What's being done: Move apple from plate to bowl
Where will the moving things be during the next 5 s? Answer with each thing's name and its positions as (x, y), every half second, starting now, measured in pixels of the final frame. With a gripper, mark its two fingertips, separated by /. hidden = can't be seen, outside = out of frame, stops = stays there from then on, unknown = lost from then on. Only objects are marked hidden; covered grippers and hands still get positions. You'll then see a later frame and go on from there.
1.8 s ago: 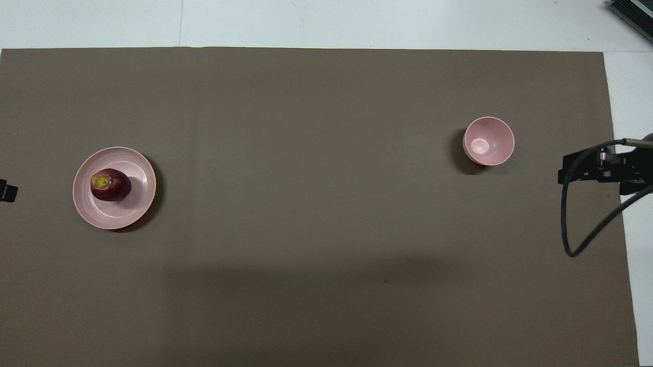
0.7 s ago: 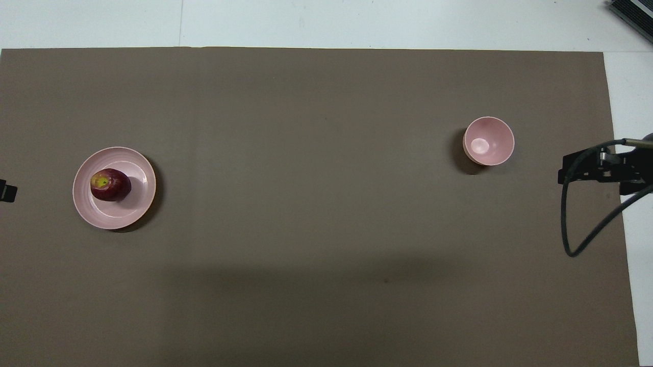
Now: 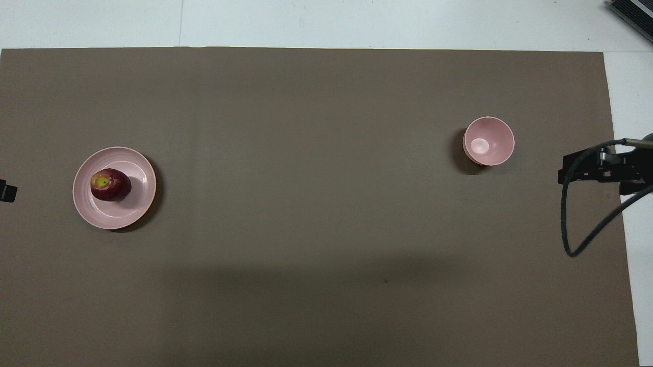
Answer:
robot's left gripper: (6, 194)/outside (6, 194)/outside (19, 194)/outside (20, 194)/outside (20, 194)/outside (20, 184)/outside (61, 162)/(6, 154) (82, 167)/(35, 159) (113, 177)/(74, 170) (122, 181)/(84, 175) (125, 185)/(94, 182)
robot's right gripper: (623, 187)/(564, 176) (623, 187)/(564, 176) (623, 187)/(564, 176) (629, 187)/(570, 176) (629, 189)/(571, 174) (599, 210)/(548, 179) (555, 222)/(513, 186) (498, 225)/(466, 186) (470, 214)/(446, 172) (464, 204)/(444, 159) (454, 204)/(435, 159)

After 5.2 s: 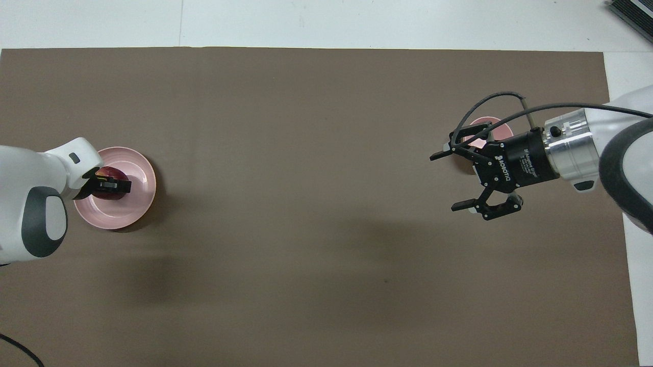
red apple: (110, 183) (125, 175) (201, 167) (269, 160) (305, 165) (326, 170) (336, 175) (335, 175) (335, 174) (349, 166) (389, 154)
robot's left gripper: (125, 185)/(94, 181) (145, 174)/(115, 174) (219, 164)/(191, 171) (288, 148)/(260, 161) (320, 155)/(291, 167) (350, 164)/(320, 174) (354, 168)/(324, 178) (354, 168)/(324, 178) (357, 179)/(319, 191) (308, 166)/(271, 180) (227, 172)/(184, 176)
robot's right gripper: (452, 205)/(432, 159) (447, 205)/(428, 159) (406, 200)/(396, 152) (357, 195)/(352, 148) (348, 194)/(346, 148) (341, 197)/(338, 151) (338, 195)/(334, 155) (338, 194)/(333, 156) (337, 193)/(332, 155) (346, 187)/(341, 150) (395, 164)/(390, 128)

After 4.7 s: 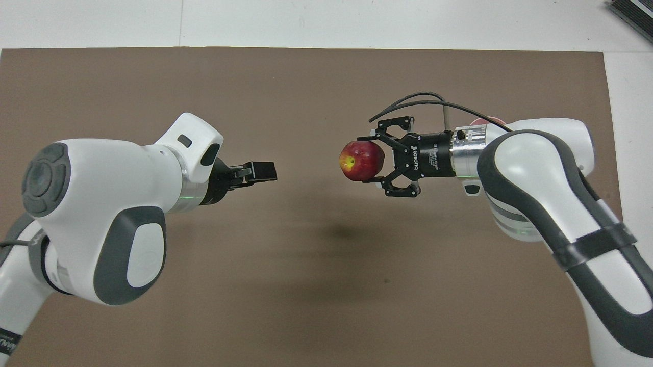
red apple: (361, 160) (414, 149) (466, 148) (492, 148) (498, 145) (493, 144) (484, 141) stops
robot's left gripper: (267, 173)/(227, 182) (193, 163)/(145, 164) (120, 163)/(62, 158) (81, 177)/(18, 172) (47, 177)/outside (40, 177)/outside stops
robot's right gripper: (366, 176)/(362, 140) (423, 155)/(416, 122) (481, 156)/(462, 134) (514, 146)/(489, 133) (514, 146)/(486, 138) (524, 139)/(488, 132) (553, 138)/(511, 130) (595, 157)/(545, 150) (623, 191)/(565, 181) (639, 200)/(578, 190) (646, 200)/(585, 191)

